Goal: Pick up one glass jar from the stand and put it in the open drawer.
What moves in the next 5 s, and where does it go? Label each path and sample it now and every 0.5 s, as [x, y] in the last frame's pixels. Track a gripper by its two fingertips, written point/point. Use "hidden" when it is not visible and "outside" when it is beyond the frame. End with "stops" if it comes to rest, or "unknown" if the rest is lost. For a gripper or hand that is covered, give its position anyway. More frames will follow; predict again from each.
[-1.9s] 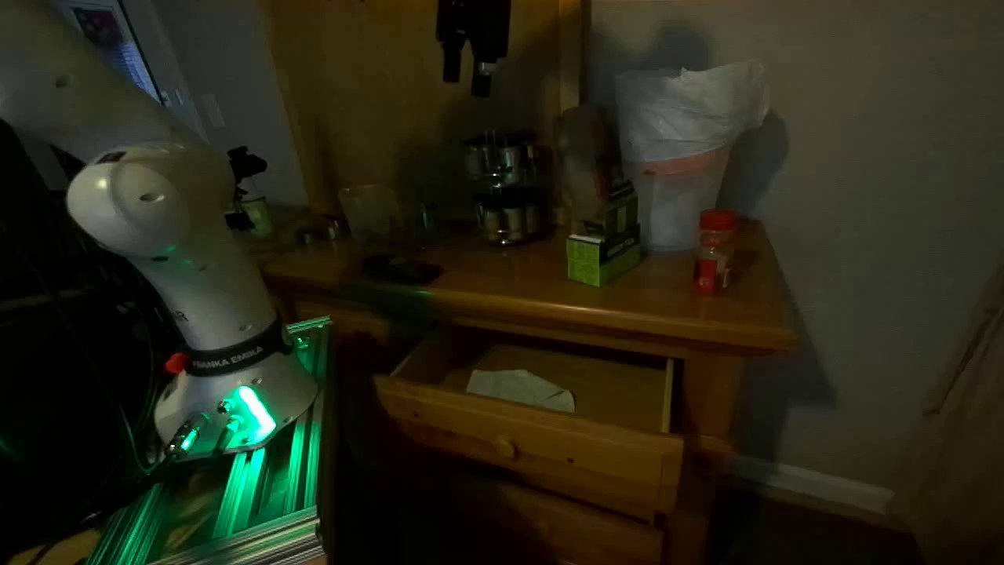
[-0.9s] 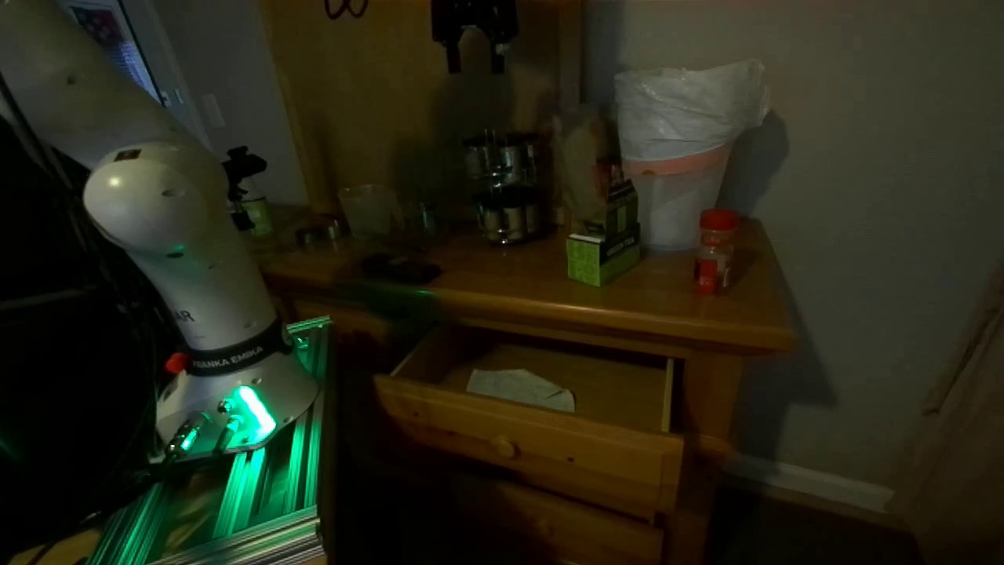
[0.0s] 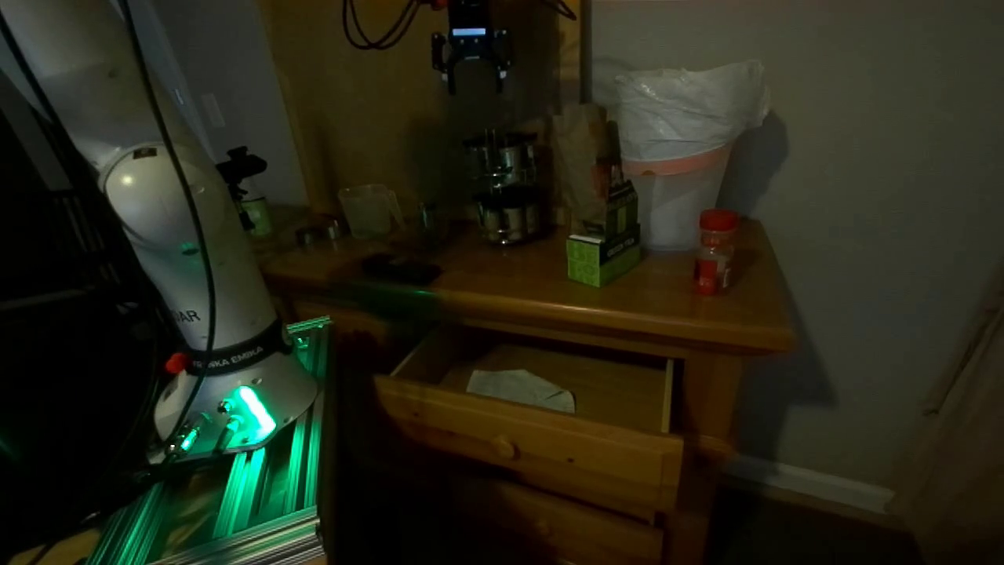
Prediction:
small glass spice jar with metal lid: [510, 159] [510, 159] [510, 159] [510, 159] [507, 151] [490, 147] [453, 190] [444, 242] [457, 284] [458, 328] [463, 335]
gripper: [500, 93]/[456, 95] [512, 121]/[472, 127] [520, 132]/[482, 141] [520, 144]/[491, 150] [519, 148]/[499, 152] [505, 119]/[485, 123] [456, 191]/[441, 188] [449, 218]/[437, 211] [466, 278]/[460, 265] [456, 329]/[459, 312] [456, 336]/[457, 319]

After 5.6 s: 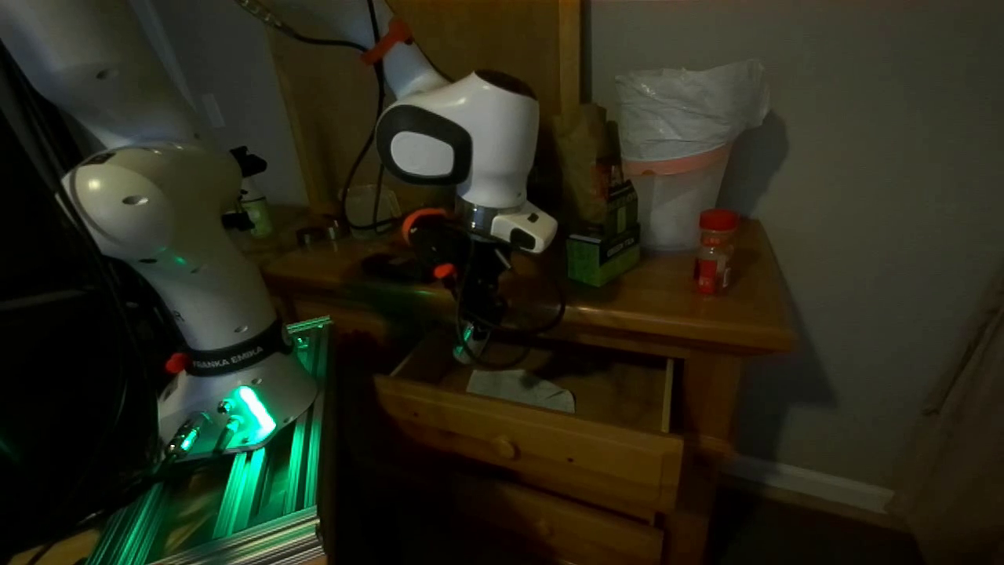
small glass spice jar with metal lid: [469, 344] [490, 326] [511, 308] [500, 338] [497, 364] [513, 342] [521, 349] [526, 363] [540, 379] [557, 396] hidden
gripper: [480, 339]/[470, 321] [498, 332]/[485, 315] [527, 302]/[509, 288] [516, 335]/[498, 320] [512, 361]/[496, 344] [524, 336]/[506, 323] [533, 336]/[515, 326] [538, 351]/[520, 339] [543, 373]/[526, 358] [549, 388]/[532, 373] [552, 403]/[536, 386]

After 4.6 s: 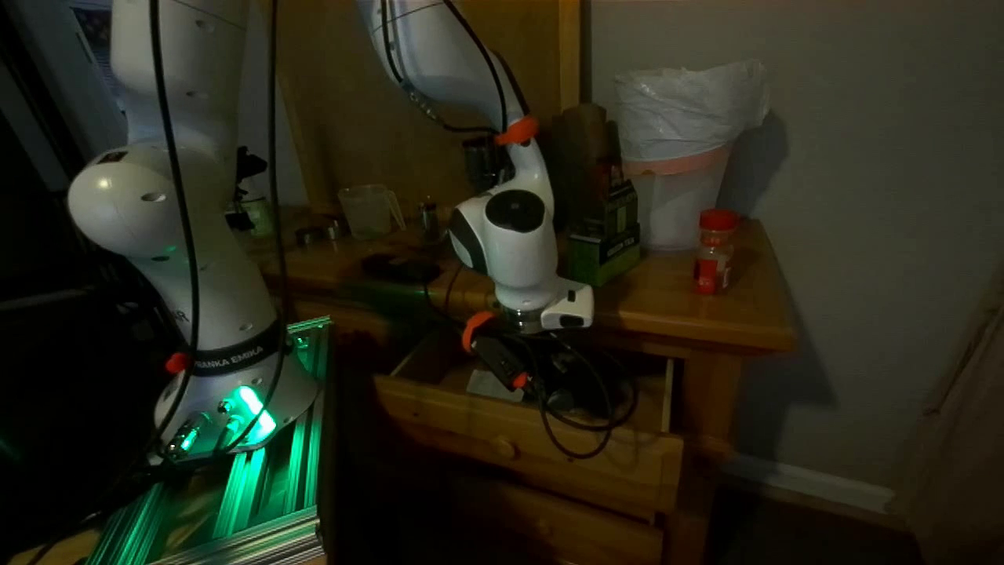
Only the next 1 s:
gripper: [550, 391]/[533, 375] [552, 405]/[536, 388] [558, 414]/[532, 386]

